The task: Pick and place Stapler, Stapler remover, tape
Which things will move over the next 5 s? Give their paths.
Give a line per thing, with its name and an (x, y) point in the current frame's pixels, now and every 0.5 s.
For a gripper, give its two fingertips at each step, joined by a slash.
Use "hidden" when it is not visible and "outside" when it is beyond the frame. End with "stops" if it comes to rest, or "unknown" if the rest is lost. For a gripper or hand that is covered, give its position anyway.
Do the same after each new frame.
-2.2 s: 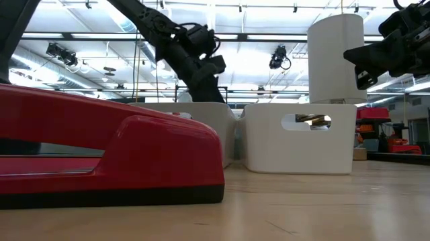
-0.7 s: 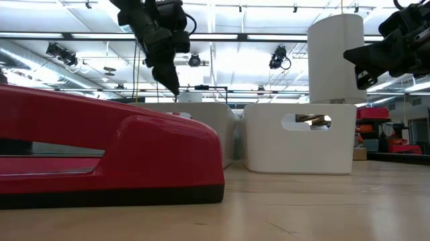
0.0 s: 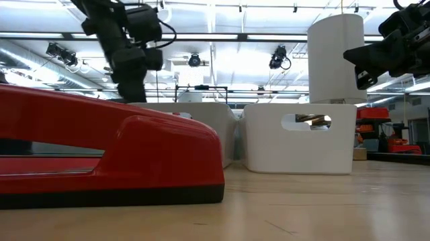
robot's left gripper: (145, 114)/(146, 109) (113, 132)/(120, 128) (103, 137)/(111, 135) (98, 141)/(105, 140) (94, 149)/(99, 148) (93, 151)/(98, 150) (98, 151)/(102, 150) (102, 151)/(105, 150) (103, 150)/(104, 150) (102, 148)/(102, 148) (143, 107)/(143, 107)

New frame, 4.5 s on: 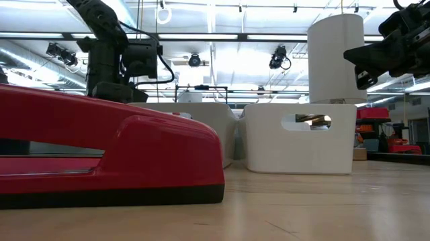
purple staple remover: hidden (169, 88) (168, 91) (167, 96) (167, 101) (183, 95) (193, 100) hidden hidden hidden hidden
robot's left gripper: (102, 148)/(102, 148) (143, 107)/(143, 107) (178, 76)/(178, 76) (178, 77)/(178, 77) (166, 96)/(166, 96) (185, 88)/(185, 87) (184, 115)/(184, 115) (185, 117)/(186, 115) (184, 117)/(188, 105) (182, 91)/(188, 79) (159, 99)/(164, 90)

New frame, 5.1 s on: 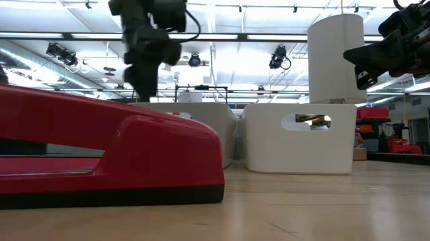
robot's left gripper: (148, 103)/(153, 95) (96, 128)/(101, 128) (73, 139)/(76, 144) (77, 139)/(80, 142) (73, 146)/(76, 149) (76, 146)/(78, 149) (76, 147)/(77, 148) (76, 147)/(77, 147) (78, 135)/(78, 135) (127, 95)/(127, 95) (172, 66)/(172, 66)

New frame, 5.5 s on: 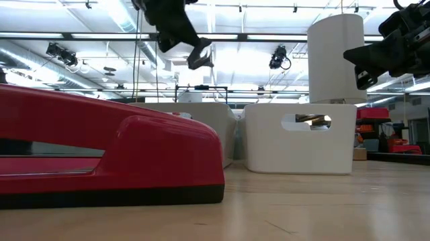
black staple remover: (200, 54) (195, 83) hidden hidden hidden hidden hidden hidden hidden hidden hidden
red tape roll: (51, 165) (51, 165) (51, 165) (51, 165) (51, 165) (51, 165) (51, 165) (51, 165) (52, 163) (53, 161) (72, 126)
robot's left gripper: (198, 43)/(198, 42) (195, 69)/(195, 69) (192, 87)/(191, 84) (165, 89)/(160, 74) (115, 105)/(111, 97) (86, 142)/(81, 140) (85, 145)/(77, 143) (74, 157)/(64, 157) (69, 159)/(62, 158) (66, 158)/(62, 158) (75, 135)/(72, 133)

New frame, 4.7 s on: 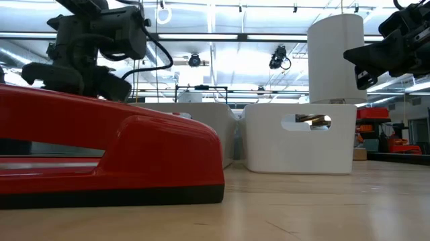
red tape roll: (54, 161) (84, 102) (141, 80) (186, 73) (206, 81) (221, 95) (225, 109) (226, 116) hidden hidden hidden
robot's left gripper: (65, 153)/(61, 153) (90, 115)/(87, 113) (143, 87)/(143, 86) (189, 77)/(189, 76) (206, 77)/(207, 77) (218, 94)/(219, 94) (218, 112)/(218, 113) (220, 113)/(220, 114) (217, 113)/(218, 116) (213, 93)/(214, 94) (212, 82)/(210, 81)

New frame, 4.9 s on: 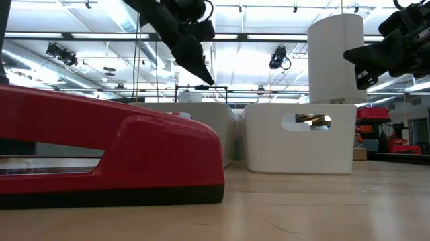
red stapler: (104, 147) (104, 147) (104, 147) (104, 147) (104, 147) (104, 147) (104, 147) (104, 147) (103, 148) (100, 147) (100, 129)
robot's left gripper: (213, 83)/(212, 82) (209, 76)/(205, 73) (191, 50)/(183, 39) (165, 25)/(147, 1) outside outside (62, 51)/outside (67, 124)/outside (44, 154)/outside (28, 154)/outside (31, 121)/outside

